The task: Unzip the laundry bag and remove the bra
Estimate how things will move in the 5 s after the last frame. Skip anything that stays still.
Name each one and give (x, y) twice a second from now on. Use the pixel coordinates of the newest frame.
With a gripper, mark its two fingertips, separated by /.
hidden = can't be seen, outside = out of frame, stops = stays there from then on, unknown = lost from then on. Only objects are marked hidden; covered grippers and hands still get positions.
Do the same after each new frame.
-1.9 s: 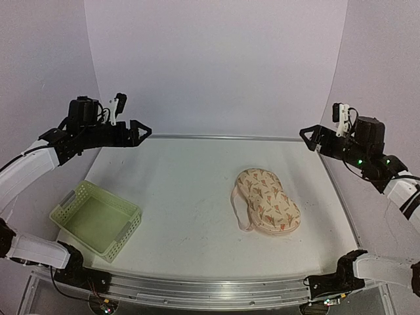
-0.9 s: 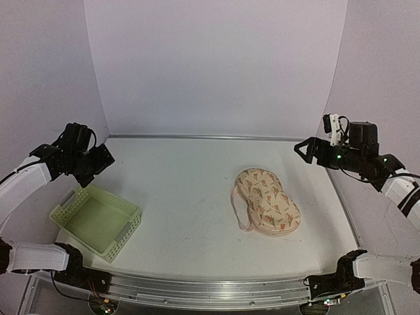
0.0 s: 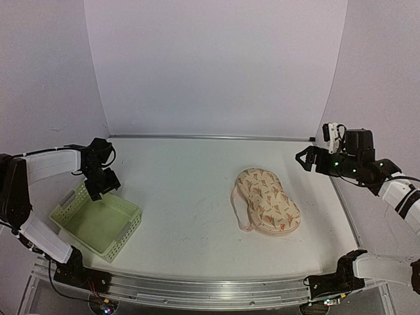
green perforated plastic basket: (96, 220) (99, 217) (102, 208) (130, 200) (159, 192) (172, 189) stops
peach floral laundry bag: (266, 201) (266, 201) (266, 201) (266, 201) (266, 201) (266, 201) (265, 202) (261, 202) (249, 206) stops
robot's left gripper: (101, 197)/(115, 189) (109, 193)/(115, 190) (121, 188)/(123, 188) (148, 185)/(150, 184) (186, 182)/(188, 182) (201, 178)/(203, 178) (187, 169)/(202, 166) (180, 156)/(197, 153) (180, 161)/(197, 158) (182, 162)/(199, 159) (188, 164)/(205, 163)
robot's right gripper: (297, 156)/(317, 162) (297, 156)/(317, 161) (297, 156)/(316, 161) (297, 157)/(316, 162) (294, 172)/(315, 178) (295, 186)/(316, 192) (287, 199)/(307, 207) (279, 205)/(295, 213) (257, 210)/(274, 219) (260, 204)/(281, 210) (265, 195)/(290, 198)

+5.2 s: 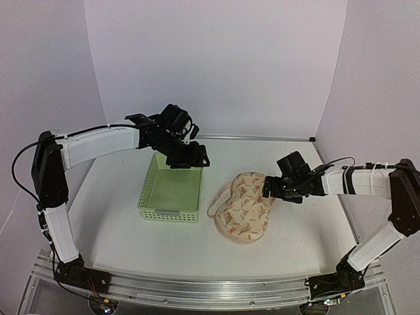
peach floral laundry bag: (245, 206) (244, 205) (244, 203) (249, 198) (253, 196) (263, 198) (265, 210) (259, 221) (255, 219) stops
robot's left gripper: (191, 167)/(209, 165) (193, 168)/(211, 167) (193, 169)/(211, 168) (197, 168)/(214, 167) (201, 163)/(218, 164) (198, 141)/(213, 146) (195, 156)/(209, 162) (182, 170)/(197, 176) (201, 170)/(216, 178) (229, 179)/(243, 186) (233, 197)/(244, 202)
robot's right gripper: (264, 190)/(287, 194) (257, 191)/(277, 200) (259, 192)/(266, 196) (263, 178)/(264, 178) (264, 176)/(265, 176) (266, 175)/(266, 174) (264, 201)/(263, 200) (249, 205)/(247, 194) (266, 167)/(277, 152) (284, 198)/(307, 201) (276, 219)/(291, 231)

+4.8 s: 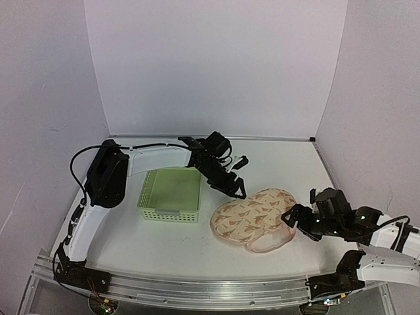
green perforated plastic basket: (172, 188) (172, 188) (169, 188) (165, 188) (163, 188) (163, 188) (163, 188) (163, 188) (163, 188) (160, 188) (156, 188)
peach floral laundry bag: (255, 219) (255, 219) (248, 212) (242, 206) (237, 201) (237, 199) (235, 199) (234, 199) (233, 199) (230, 199) (228, 198)
robot's left gripper: (232, 192)/(245, 198) (234, 199)/(245, 203) (227, 213)/(236, 216) (221, 221)/(232, 224) (215, 222)/(228, 225) (211, 195)/(227, 197) (217, 167)/(231, 168) (218, 180)/(231, 181) (218, 187)/(226, 188) (213, 195)/(220, 196) (207, 195)/(216, 197)
robot's right gripper: (282, 216)/(299, 227) (271, 218)/(284, 231) (263, 203)/(273, 213) (251, 192)/(258, 197) (229, 179)/(238, 182) (253, 158)/(265, 159) (254, 202)/(266, 201) (243, 211)/(253, 213) (243, 215)/(250, 218) (247, 212)/(254, 214) (242, 209)/(250, 210)

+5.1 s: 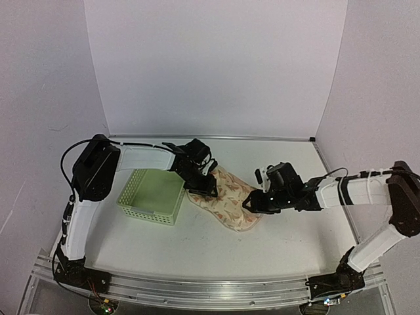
peach floral laundry bag: (227, 198) (226, 199) (226, 199) (228, 198) (230, 197) (229, 195) (229, 192) (228, 189) (232, 190) stops
robot's left gripper: (207, 195)/(216, 197) (219, 187)/(231, 190) (223, 186)/(237, 188) (212, 201)/(228, 196) (221, 210)/(236, 198) (220, 215)/(233, 201) (220, 214)/(231, 201) (217, 215)/(228, 202) (224, 204)/(230, 189) (224, 204)/(228, 189) (226, 207)/(230, 193)
robot's right gripper: (243, 205)/(252, 206) (246, 220)/(256, 218) (242, 236)/(253, 232) (246, 224)/(264, 223) (241, 214)/(260, 220) (239, 211)/(252, 222) (245, 216)/(245, 216) (247, 206)/(247, 207) (248, 200)/(248, 201) stops

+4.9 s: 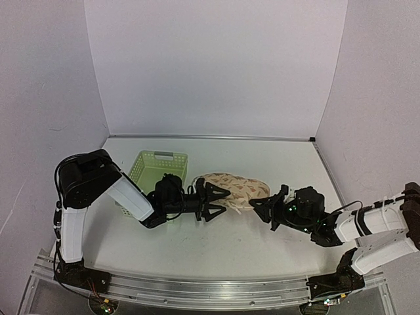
peach floral laundry bag: (234, 192) (234, 190) (239, 188) (235, 186) (232, 186) (229, 186) (227, 186) (227, 186) (235, 187) (240, 190) (243, 191)
robot's left gripper: (225, 208)/(229, 193) (229, 199)/(229, 196) (231, 196)/(231, 195) (230, 195)/(230, 194) (228, 196)/(229, 195) (228, 197)/(228, 196) (228, 197)/(228, 196) (227, 198)/(228, 196) (230, 197)/(230, 196) (237, 198)/(237, 196) (235, 201)/(236, 200)
robot's right gripper: (250, 201)/(250, 202) (249, 201)/(249, 202) (254, 201)/(256, 210) (252, 209)/(259, 215) (235, 208)/(243, 209) (235, 212)/(244, 211) (233, 209)/(238, 209) (235, 208)/(236, 208) (241, 209)/(241, 209) (259, 213)/(259, 213) (272, 215)/(273, 215)

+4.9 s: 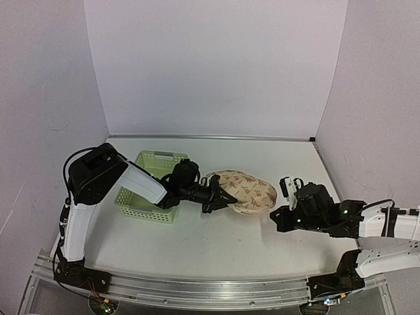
peach floral laundry bag: (243, 192) (243, 189) (242, 186) (239, 178) (237, 176) (236, 176) (238, 178) (243, 180) (248, 186) (251, 191) (249, 193)
robot's left gripper: (235, 202)/(235, 201) (235, 195)/(236, 193) (210, 188)/(224, 181) (204, 187)/(218, 176) (207, 196)/(218, 180) (213, 199)/(223, 183) (220, 192)/(220, 191) (223, 191)/(224, 190) (220, 192)/(221, 191) (219, 181)/(221, 179) (204, 183)/(214, 174)
robot's right gripper: (272, 215)/(272, 215) (265, 221)/(265, 221) (249, 220)/(250, 220) (231, 204)/(232, 204) (226, 199)/(227, 199) (224, 198)/(224, 198) (227, 204)/(227, 204) (248, 210)/(248, 210) (256, 217)/(256, 217) (238, 217)/(239, 217) (225, 207)/(225, 207)

